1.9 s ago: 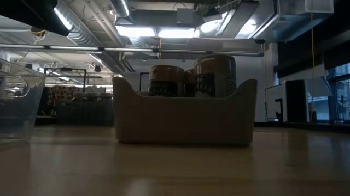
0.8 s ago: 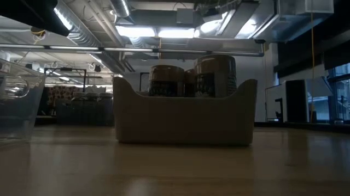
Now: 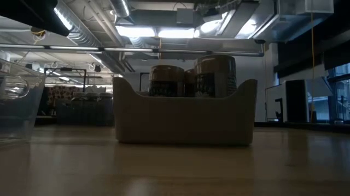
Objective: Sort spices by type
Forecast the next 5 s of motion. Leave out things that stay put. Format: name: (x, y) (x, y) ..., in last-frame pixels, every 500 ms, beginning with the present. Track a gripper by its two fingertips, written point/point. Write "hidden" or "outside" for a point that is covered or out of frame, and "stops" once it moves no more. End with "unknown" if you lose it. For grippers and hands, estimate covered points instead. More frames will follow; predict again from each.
robot's right gripper: outside outside outside (321, 1)/(321, 2) (279, 15)/(277, 18) (319, 16)/(284, 34) outside/(309, 66) outside/(306, 73) outside/(292, 67) outside/(292, 69) outside/(310, 91)

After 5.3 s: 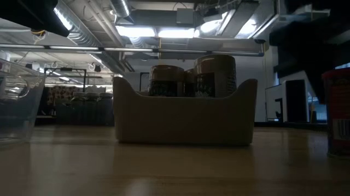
red smoked paprika tin: (346, 113) (347, 113) (336, 112) (336, 111) (330, 108) (298, 101) (244, 98) (231, 111) (236, 111) (211, 83) (129, 11)
brown-lidded spice jar: (215, 98) (215, 98) (215, 98) (215, 98) (215, 98) (215, 98) (207, 98) (203, 98) stops
robot's left gripper: (67, 33)/(43, 28) (67, 33)/(43, 28) (67, 33)/(44, 28) (67, 33)/(44, 28) (67, 33)/(44, 28) (67, 33)/(44, 28) (67, 33)/(44, 27) (67, 33)/(44, 27) (67, 33)/(44, 27) (66, 32)/(43, 25) outside
robot's right gripper: outside/(326, 107) outside/(337, 117) outside/(309, 113) outside/(332, 134) outside/(342, 140) (288, 131)/(270, 133) (195, 85)/(198, 99) (196, 89)/(200, 103) (205, 88)/(208, 106) (203, 85)/(206, 102) outside

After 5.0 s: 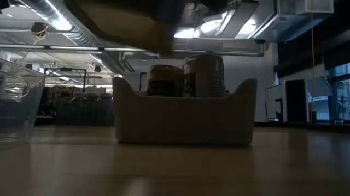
red smoked paprika tin: (129, 11) (57, 1) hidden hidden (2, 101) (8, 103) (11, 102) stops
robot's right gripper: outside outside outside outside outside outside outside outside outside (272, 8)/(273, 18) outside

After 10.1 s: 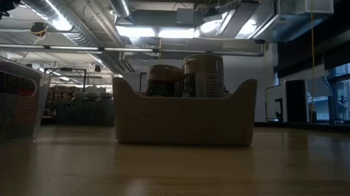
white spice shaker: hidden hidden (338, 90) (269, 92) (232, 100) (231, 103) (229, 105) (229, 107) hidden hidden hidden
robot's left gripper: outside outside (29, 15)/outside (46, 61)/(17, 62) (67, 74)/(42, 77) (83, 71)/(63, 72) (93, 59)/(74, 59) (97, 53)/(76, 54) (105, 58)/(90, 59) (132, 57)/(123, 53) (161, 70)/(161, 67)
robot's right gripper: outside outside outside (270, 95)/(274, 90) (225, 103)/(234, 103) (216, 102)/(226, 106) (227, 110)/(237, 112) (218, 113)/(230, 116) (230, 91)/(238, 92) (237, 62)/(242, 67) (238, 87)/(243, 90)

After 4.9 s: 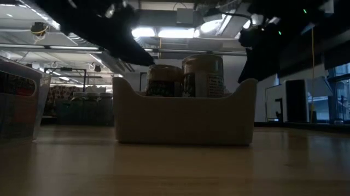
white spice shaker: hidden hidden hidden hidden hidden hidden hidden (155, 68) (134, 72) (122, 82) (110, 93)
robot's left gripper: (153, 65)/(152, 62) (193, 78)/(194, 75) (217, 79)/(219, 78) (222, 91)/(225, 90) (223, 98)/(227, 98) (224, 94)/(226, 95) (200, 55)/(201, 56) (164, 56)/(165, 56) (139, 60)/(142, 60) (123, 72)/(127, 72) (120, 81)/(125, 82)
robot's right gripper: (238, 83)/(243, 87) (235, 95)/(241, 99) (236, 95)/(243, 99) stops

